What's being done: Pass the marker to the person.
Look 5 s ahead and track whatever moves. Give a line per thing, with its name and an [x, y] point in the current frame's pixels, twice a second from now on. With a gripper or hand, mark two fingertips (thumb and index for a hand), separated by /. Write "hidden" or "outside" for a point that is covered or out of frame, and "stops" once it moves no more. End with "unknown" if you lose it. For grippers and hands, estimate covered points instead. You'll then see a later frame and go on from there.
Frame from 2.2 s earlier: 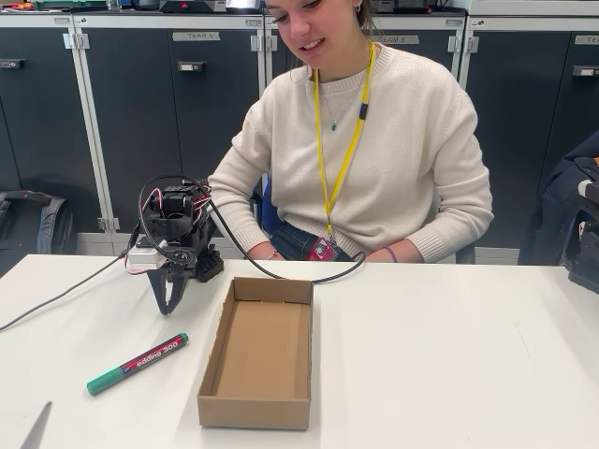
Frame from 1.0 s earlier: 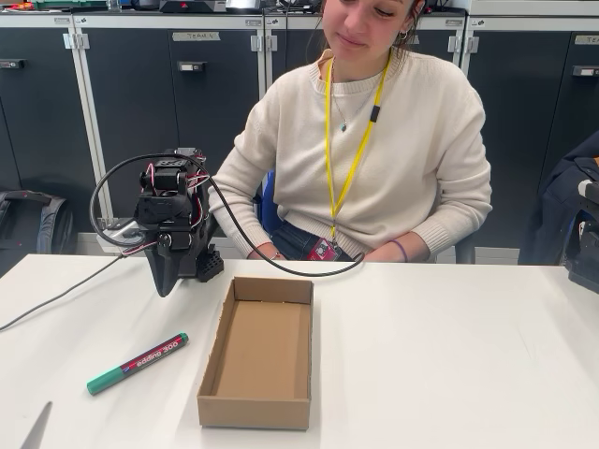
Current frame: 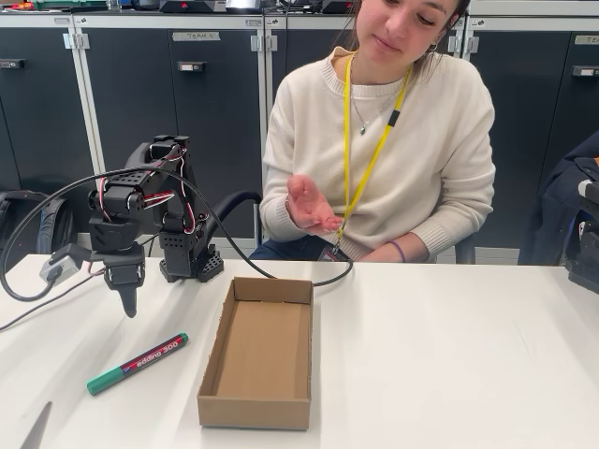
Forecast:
green-capped marker: [138, 364] [138, 364] [138, 364] [137, 362] [137, 361] [137, 354] [137, 325] [139, 308] [163, 364] stops
hand on the left: [293, 180]/[338, 221] [274, 210]/[285, 237] [271, 213]/[288, 241] [276, 209]/[290, 235] [280, 206]/[292, 229] [278, 208]/[290, 230] [278, 209]/[290, 232] [271, 211]/[287, 239] stops
hand on the right: [347, 262]/[334, 271] [347, 262]/[334, 271] [346, 262]/[333, 271] [339, 256]/[324, 266] [332, 250]/[315, 262] stops
gripper: [131, 319]/[131, 319] [147, 341]/[147, 341] [154, 345]/[156, 348] [159, 350]/[164, 358] [161, 353]/[164, 358] [162, 351]/[164, 355] [163, 320]/[166, 323] [163, 304]/[169, 307] [163, 305]/[171, 310] [154, 341]/[160, 349] [142, 351]/[146, 360]

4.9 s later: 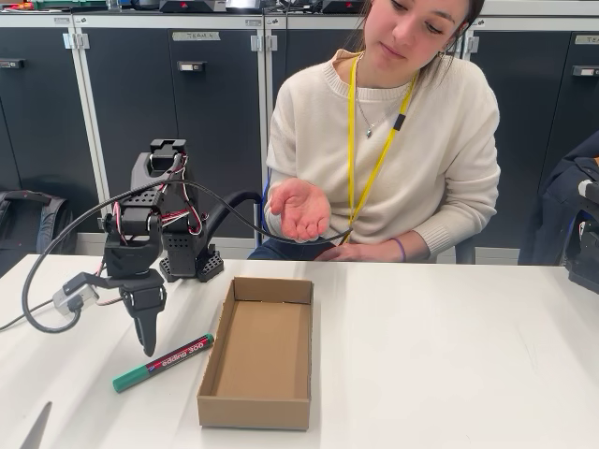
green-capped marker: [163, 363] [167, 360] [165, 359] [168, 355] [176, 320] [176, 325] [174, 348] [174, 363] [178, 366] stops
hand on the left: [275, 210]/[289, 237] [275, 211]/[289, 236] [275, 210]/[288, 235] [277, 213]/[289, 237] [278, 217]/[290, 244] [277, 220]/[288, 248] [277, 219]/[288, 247] [282, 218]/[293, 245] [293, 215]/[305, 241] [306, 215]/[321, 246] [312, 216]/[328, 249]
gripper: [144, 349]/[149, 357] [149, 361]/[153, 371] [150, 367]/[154, 375] [152, 363]/[155, 368] [161, 328]/[165, 332] [162, 324]/[172, 331] [161, 328]/[171, 336] [162, 338]/[174, 346] [149, 352]/[160, 360] [147, 364]/[158, 373] [159, 363]/[173, 371]

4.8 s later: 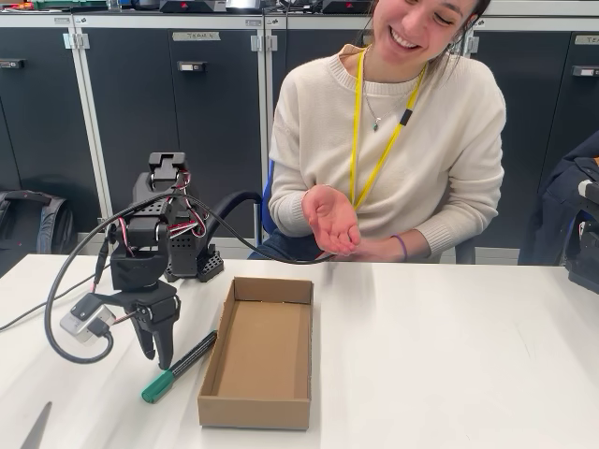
green-capped marker: [180, 368] [180, 368] [184, 369] [178, 359] [195, 311] [269, 268] [339, 212] [337, 206] [313, 214] [309, 223] [309, 236]
hand on the left: [310, 216]/[325, 248] [314, 216]/[333, 250] [302, 215]/[315, 243] [293, 220]/[308, 245] [283, 221]/[296, 243] [285, 221]/[298, 244] [285, 222]/[299, 245] [283, 223]/[299, 246] [271, 227]/[301, 249] [265, 233]/[293, 250] [262, 233]/[293, 251]
gripper: [152, 362]/[164, 370] [166, 369]/[180, 377] [176, 376]/[188, 383] [174, 375]/[180, 378] [177, 324]/[184, 325] [251, 298]/[260, 295] [340, 222]/[347, 217] [335, 211]/[341, 207] [311, 221]/[317, 218] [307, 232]/[314, 229] [307, 236]/[321, 230]

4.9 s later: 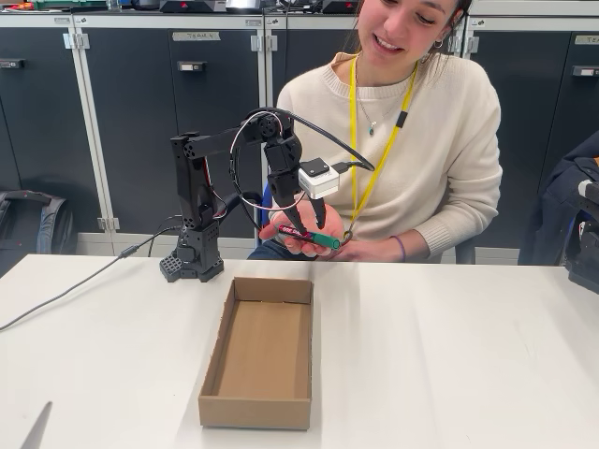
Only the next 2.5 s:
green-capped marker: [309, 237] [310, 235] [318, 225] [326, 222] [319, 198] [310, 163]
hand on the left: [262, 236]/[293, 251] [263, 224]/[294, 250] [280, 206]/[302, 240] [295, 200]/[308, 236] [300, 183]/[315, 200] [302, 157]/[324, 151]
gripper: [307, 235]/[320, 229] [311, 229]/[325, 222] [289, 234]/[305, 227] [280, 246]/[296, 240] [280, 248]/[296, 242] [280, 251]/[296, 245]

